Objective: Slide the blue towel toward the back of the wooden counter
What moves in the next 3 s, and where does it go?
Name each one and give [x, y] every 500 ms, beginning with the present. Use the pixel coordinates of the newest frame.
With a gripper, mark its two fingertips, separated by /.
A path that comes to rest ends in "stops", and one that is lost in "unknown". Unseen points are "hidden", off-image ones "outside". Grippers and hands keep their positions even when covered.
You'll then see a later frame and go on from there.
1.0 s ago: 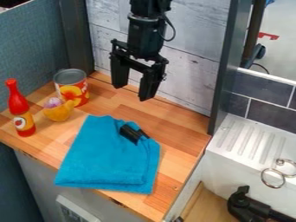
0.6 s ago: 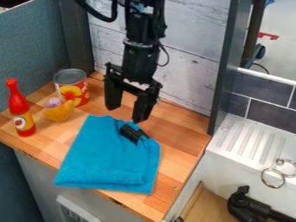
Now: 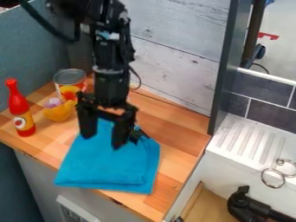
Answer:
blue towel: [111, 157] [111, 157] [111, 156] [127, 142] [144, 129] [146, 130] [146, 130]
black binder clip: [133, 134] [133, 134] [134, 133] [151, 122] [168, 112] [171, 114] [171, 114]
black robot gripper: [88, 137]/[117, 147] [79, 156]/[110, 165] [80, 159]/[110, 165] [99, 142]/[124, 149] [118, 123]/[140, 133] [120, 119]/[141, 131] [120, 108]/[142, 119]

